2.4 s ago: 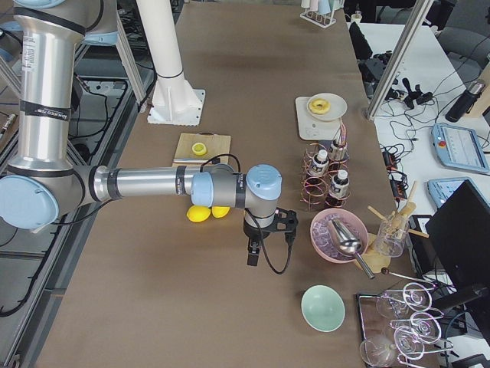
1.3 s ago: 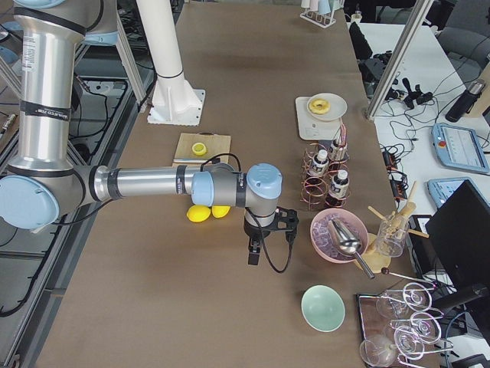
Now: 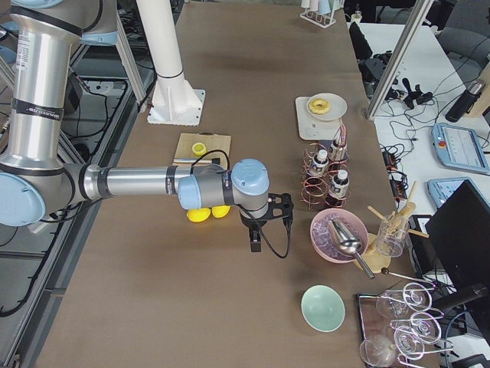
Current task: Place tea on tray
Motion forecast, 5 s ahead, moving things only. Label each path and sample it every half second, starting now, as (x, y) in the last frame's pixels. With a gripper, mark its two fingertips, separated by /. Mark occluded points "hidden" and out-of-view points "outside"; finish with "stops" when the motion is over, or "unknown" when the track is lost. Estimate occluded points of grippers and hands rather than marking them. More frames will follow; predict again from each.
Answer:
robot's right gripper: (256, 220)/(257, 247) (257, 211)/(259, 237) (262, 204)/(267, 230) (276, 188)/(282, 212) (297, 161)/(302, 181) (307, 151)/(310, 168) (311, 150)/(314, 165) (317, 151)/(320, 163) (322, 148)/(324, 159) stops

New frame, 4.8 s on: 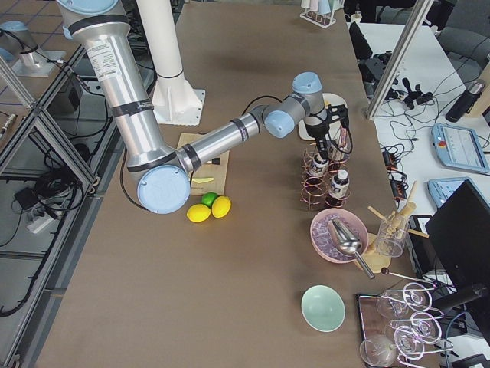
tea bottle with white cap: (317, 171) (317, 171) (317, 171) (318, 168) (319, 165) (319, 152) (318, 125) (310, 107) (296, 95) (283, 82) (280, 86)
robot's right gripper: (323, 149)/(325, 159) (324, 151)/(325, 158) (323, 151)/(325, 159) (324, 151)/(324, 158) (326, 145)/(327, 152) (333, 134)/(334, 141) (333, 102)/(334, 109) (317, 78)/(317, 84) (298, 62)/(297, 67) (287, 67)/(286, 71) (284, 71)/(283, 75)

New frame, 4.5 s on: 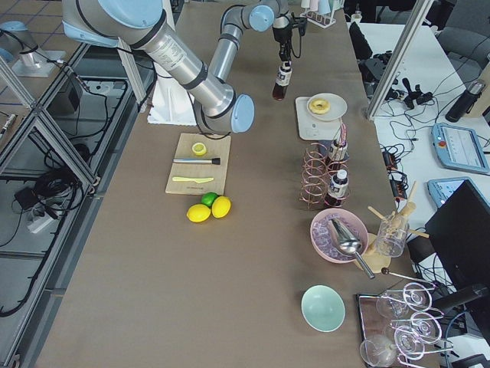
tea bottle with white cap: (282, 81) (279, 87) (277, 92) (276, 94) stops
robot's left gripper: outside outside outside outside outside outside outside outside/(291, 0) (296, 18)/(294, 22) (290, 39)/(290, 44) (281, 53)/(280, 61)
robot's right gripper: (286, 68)/(285, 72) (284, 71)/(283, 75) (283, 73)/(282, 77) (282, 74)/(281, 78) (282, 75)/(280, 79) (284, 69)/(283, 78) (296, 77)/(296, 89) (298, 113)/(301, 128) (296, 149)/(303, 167) (290, 162)/(295, 182) (276, 191)/(282, 213)

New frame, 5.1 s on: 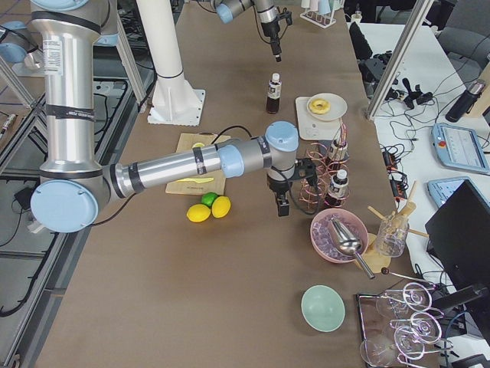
tea bottle with white cap: (273, 94) (273, 94) (273, 94) (273, 94) (273, 94) (273, 94) (273, 94) (277, 92) (286, 91) (304, 99) (322, 108)
robot's left gripper: (279, 54)/(279, 62) (276, 61)/(275, 70) (279, 64)/(279, 74) (277, 67)/(276, 78) (276, 72)/(275, 81) (277, 71)/(276, 81) (278, 74)/(277, 82) (278, 75)/(278, 79) (289, 69)/(289, 72) (314, 74)/(315, 78) (331, 87)/(332, 92)
robot's right gripper: (274, 196)/(279, 218) (258, 217)/(260, 242) (254, 227)/(257, 252) (255, 227)/(257, 253) (255, 227)/(258, 252) (256, 226)/(259, 252) (256, 226)/(258, 252) (256, 226)/(259, 252) (255, 226)/(257, 252) (253, 229)/(255, 255) (252, 232)/(253, 258)

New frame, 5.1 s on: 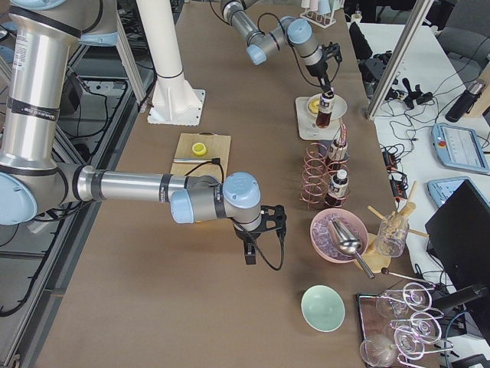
robot's left gripper: (331, 88)/(332, 93) (331, 92)/(332, 97) (330, 96)/(331, 101) (330, 91)/(331, 102) (334, 71)/(336, 81) (309, 42)/(308, 50) (291, 16)/(285, 25) outside/(274, 1) outside outside outside

